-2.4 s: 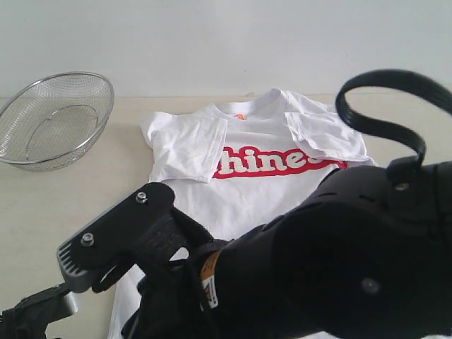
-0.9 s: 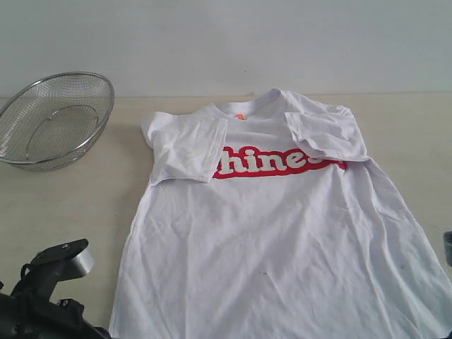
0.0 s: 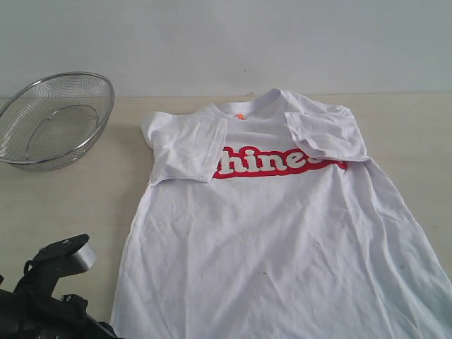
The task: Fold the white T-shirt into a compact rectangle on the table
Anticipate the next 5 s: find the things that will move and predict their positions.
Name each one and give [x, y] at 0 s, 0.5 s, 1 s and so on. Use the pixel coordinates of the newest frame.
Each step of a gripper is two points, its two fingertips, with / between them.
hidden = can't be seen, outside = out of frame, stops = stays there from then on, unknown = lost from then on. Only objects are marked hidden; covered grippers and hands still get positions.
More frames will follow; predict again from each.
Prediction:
robot's right gripper: outside outside outside outside outside outside outside outside [426, 292]/[427, 292] [413, 236]/[414, 237] [409, 242]/[410, 242]

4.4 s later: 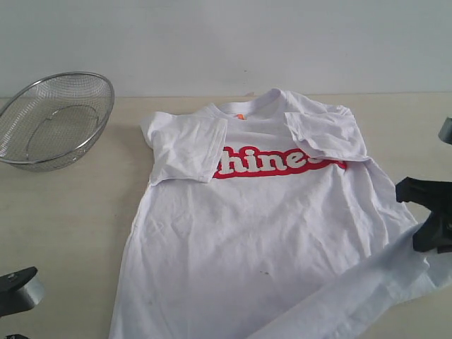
white T-shirt: [265, 229] [263, 227] [263, 227] [263, 227] [263, 227] [263, 227] [263, 226] [267, 217] [266, 200] [266, 186] [265, 173]
robot's left gripper: outside outside outside outside outside outside outside [141, 311]/[144, 309] [120, 189]/[123, 187] [95, 155]/[98, 153] [122, 115]/[124, 113]
robot's right gripper: [415, 246]/[416, 246] [410, 242]/[411, 242] [408, 241]/[408, 241] [408, 241]/[408, 241] [408, 241]/[409, 241] [408, 241]/[409, 241] [405, 237]/[406, 237] [406, 216]/[407, 216] [404, 179]/[405, 180] [414, 166]/[415, 166] [401, 136]/[401, 136]

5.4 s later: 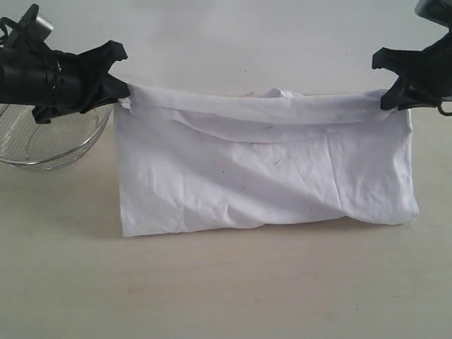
robot's left gripper: [124, 93]/[126, 91] [129, 99]/[131, 98] [133, 104]/[135, 102] [122, 105]/[124, 104] [125, 106]/[127, 105] [136, 107]/[138, 106] [140, 106]/[142, 105] [188, 130]/[190, 130] [186, 169]/[188, 169] stops
robot's right gripper: [381, 105]/[382, 106] [363, 106]/[364, 107] [350, 99]/[351, 99] [345, 107]/[346, 107] [333, 110]/[333, 110] [337, 111]/[338, 111] [328, 101]/[351, 107] [275, 122]/[275, 122] [260, 156]/[260, 156] [263, 123]/[263, 123] [272, 124]/[272, 124]

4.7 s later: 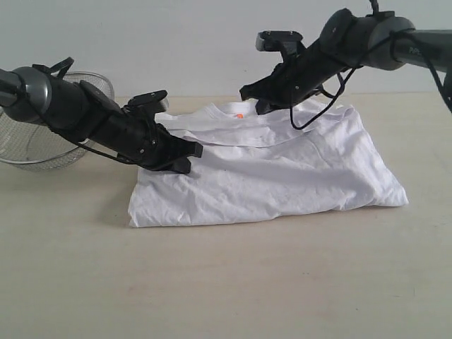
robot's left gripper: [186, 168]/[188, 168] [186, 168]/[188, 168] [185, 168]/[187, 168] [185, 167]/[187, 167] [185, 167]/[187, 167] [185, 167]/[187, 167] [185, 167]/[187, 167] [185, 167]/[187, 167] [186, 164]/[188, 164] [183, 150]/[185, 150] [183, 151]/[185, 151]
robot's right gripper: [257, 110]/[257, 110] [279, 149]/[279, 149] [273, 155]/[273, 155] [269, 142]/[269, 142] [265, 98]/[265, 98] [279, 111]/[279, 111] [316, 125]/[316, 125] [289, 105]/[289, 105] [284, 85]/[284, 85] [255, 111]/[255, 111] [249, 144]/[249, 144]

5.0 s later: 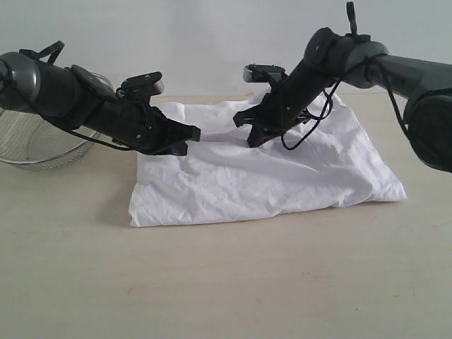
robot's left gripper: [183, 151]/[185, 151] [185, 149]/[187, 149] [184, 129]/[186, 129] [183, 138]/[185, 138] [164, 105]/[166, 105] [164, 95]/[166, 95] [189, 112]/[191, 112] [190, 108]/[192, 108] [189, 127]/[191, 126] [193, 165]/[195, 165] [207, 153]/[209, 153]
robot's right gripper: [249, 144]/[249, 144] [221, 81]/[221, 81] [232, 95]/[232, 95] [227, 98]/[227, 98] [225, 97]/[225, 97] [232, 100]/[232, 100] [188, 126]/[188, 126] [197, 118]/[197, 118] [235, 85]/[235, 85] [305, 98]/[305, 98] [318, 135]/[318, 135]

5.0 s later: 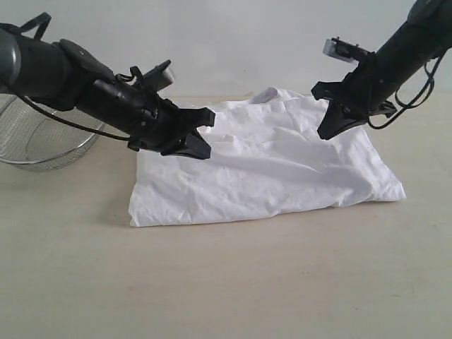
white T-shirt: [255, 157] [255, 157] [255, 157] [254, 171] [255, 187] [254, 191] stops
robot's left gripper: [207, 153]/[209, 153] [196, 163]/[198, 162] [196, 200]/[198, 199] [174, 222]/[176, 221] [157, 243]/[159, 242] [138, 188]/[140, 187] [134, 203]/[136, 202] [156, 161]/[158, 160] [168, 153]/[170, 152] [167, 149]/[169, 148] [166, 149]/[168, 149]
robot's right gripper: [318, 135]/[318, 135] [340, 155]/[340, 155] [338, 183]/[339, 183] [349, 207]/[349, 207] [370, 240]/[370, 240] [384, 199]/[384, 199] [374, 197]/[412, 209] [381, 187]/[417, 197] [353, 130]/[382, 142] [358, 150]/[384, 162] [346, 159]/[369, 171]

